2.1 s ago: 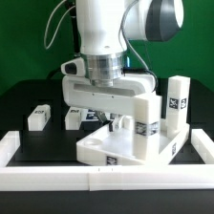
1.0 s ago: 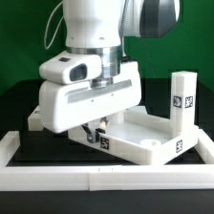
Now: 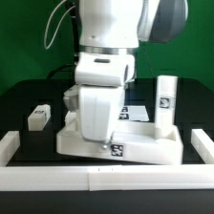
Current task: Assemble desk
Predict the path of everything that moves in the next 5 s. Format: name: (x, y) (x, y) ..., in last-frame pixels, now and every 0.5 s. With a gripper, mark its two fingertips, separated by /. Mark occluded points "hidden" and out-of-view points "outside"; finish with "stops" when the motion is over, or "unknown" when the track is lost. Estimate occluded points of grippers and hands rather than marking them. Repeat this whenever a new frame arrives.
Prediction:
white desk top with legs: (120, 136) (137, 142) (140, 143) (147, 144) stops
gripper: (101, 148)/(102, 147) (123, 158)/(123, 157) (128, 160)/(129, 158) (136, 165)/(136, 163) (135, 170)/(135, 158) (133, 174)/(134, 156) (107, 128)/(114, 114) (93, 123)/(114, 113) (27, 94)/(62, 88) (10, 91)/(50, 87) (17, 102)/(50, 101)

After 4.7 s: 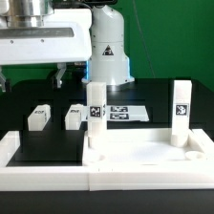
white desk leg: (74, 117) (74, 117) (74, 117) (74, 117) (74, 117) (74, 117) (74, 117) (74, 117) (75, 117) (77, 117) (79, 117)
gripper: (11, 91)/(50, 88) (18, 103)/(48, 104) (22, 102)/(44, 104) (29, 99)/(49, 96) (37, 104)/(55, 104) (42, 108)/(60, 108) (53, 113)/(73, 115) (54, 113)/(75, 115) (61, 117)/(82, 118) (61, 116)/(83, 118) (67, 117)/(77, 117)

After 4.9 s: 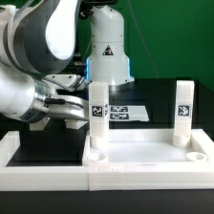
white desk leg: (79, 117) (79, 117) (80, 98) (87, 78) (118, 76) (136, 73) (138, 79) (156, 85) (178, 89) (187, 100) (196, 110)
gripper: (67, 117)/(77, 117) (67, 117)/(77, 117) (62, 95)/(71, 95) (63, 80)/(73, 79) (105, 64)/(116, 64) (125, 55)/(138, 54) (133, 48)/(149, 46) (155, 54)/(172, 52) (171, 54)/(190, 52) (187, 67)/(206, 64) (189, 79)/(208, 76)

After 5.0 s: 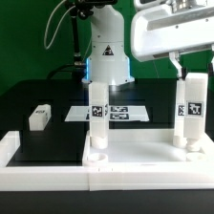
white desk leg: (196, 110) (197, 113) (198, 116) (200, 119) (201, 121) (200, 122) (198, 123) (196, 122) (196, 122) (197, 123) (198, 124)
gripper: (189, 79)/(208, 76) (195, 84)/outside (194, 85)/(212, 82) (192, 85)/(212, 83) (195, 90)/outside (195, 90)/(212, 87) (193, 90)/(212, 87) (189, 92)/(208, 88) (193, 92)/(212, 89) (193, 92)/(212, 89) (182, 94)/outside

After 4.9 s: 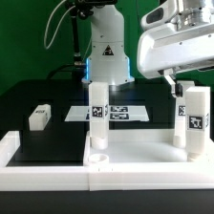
white desk leg: (198, 124) (198, 124) (198, 124) (194, 123) (189, 123) (189, 123) (190, 123) (192, 123) (197, 123) (206, 124) (206, 124)
gripper: (185, 94)/outside (181, 94)/outside (199, 97)/outside (163, 97)/(201, 95) (184, 87)/outside (182, 88)/outside (175, 94)/outside (177, 100)/(210, 100) (185, 100)/(199, 101) (211, 100)/(212, 103) outside

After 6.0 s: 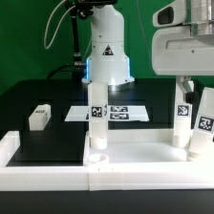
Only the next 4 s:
white desk leg: (205, 124) (204, 124) (201, 124) (201, 124) (201, 125) stops
gripper: (195, 102)/outside (197, 104)/outside (199, 106)/(210, 109) outside/(211, 110) (206, 107)/outside (198, 108)/outside (194, 108)/outside (196, 109)/(209, 112) (198, 109)/(205, 112)

